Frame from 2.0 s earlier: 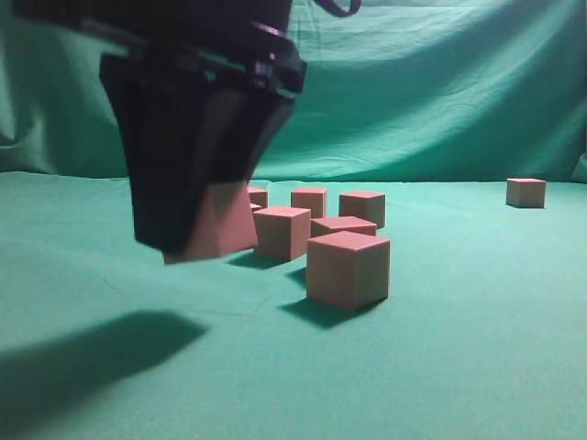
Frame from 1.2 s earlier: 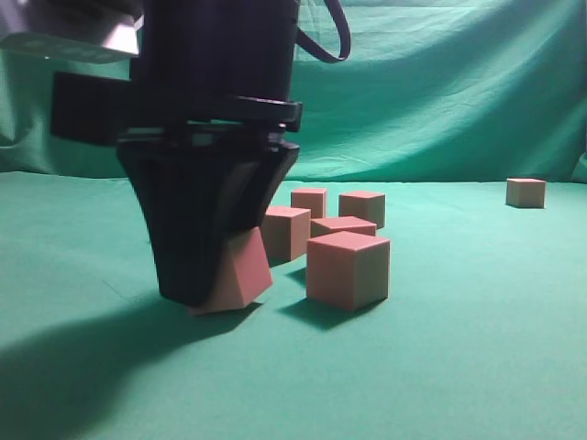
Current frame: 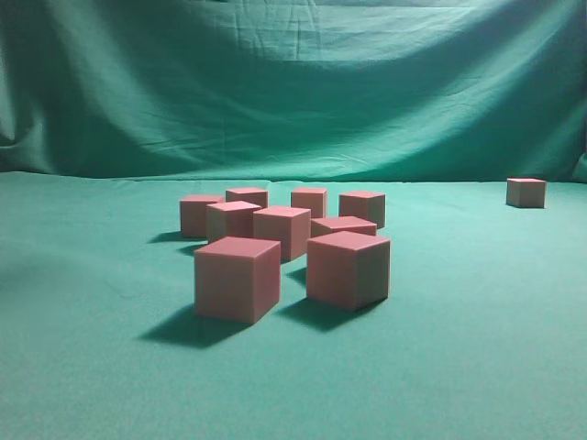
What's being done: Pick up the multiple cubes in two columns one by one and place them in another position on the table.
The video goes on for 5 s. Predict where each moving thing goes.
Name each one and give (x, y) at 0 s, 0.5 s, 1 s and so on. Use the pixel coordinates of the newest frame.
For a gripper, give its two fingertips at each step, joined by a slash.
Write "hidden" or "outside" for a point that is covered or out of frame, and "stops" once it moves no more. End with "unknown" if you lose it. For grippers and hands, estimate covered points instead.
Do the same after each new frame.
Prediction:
pink cube: (526, 192) (526, 192) (526, 192) (523, 174) (512, 106) (502, 38) (496, 3) hidden (90, 48) (147, 232) (148, 251)
black gripper: outside (476, 70)/(548, 54) (485, 136)/(552, 126) (490, 167)/(551, 161) (484, 105)/(538, 99) (477, 42)/(524, 37) (474, 10)/(517, 5) outside (43, 66)/(132, 62) (108, 256)/(177, 238) (98, 275)/(182, 252)

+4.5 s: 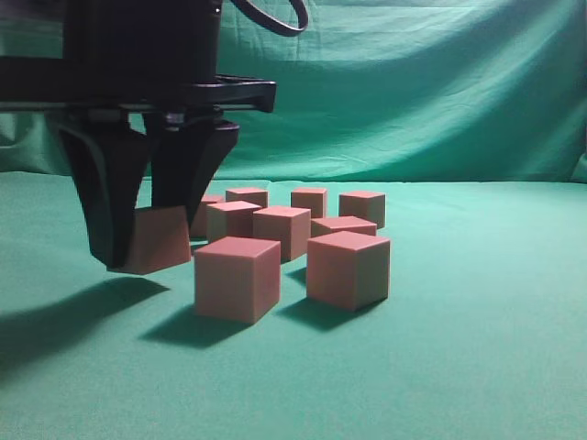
pink cube: (150, 239) (148, 252) (146, 264) stops
black gripper: (111, 264)/(179, 245) (98, 275)/(182, 252) (85, 287)/(186, 259) outside outside outside outside outside outside outside outside

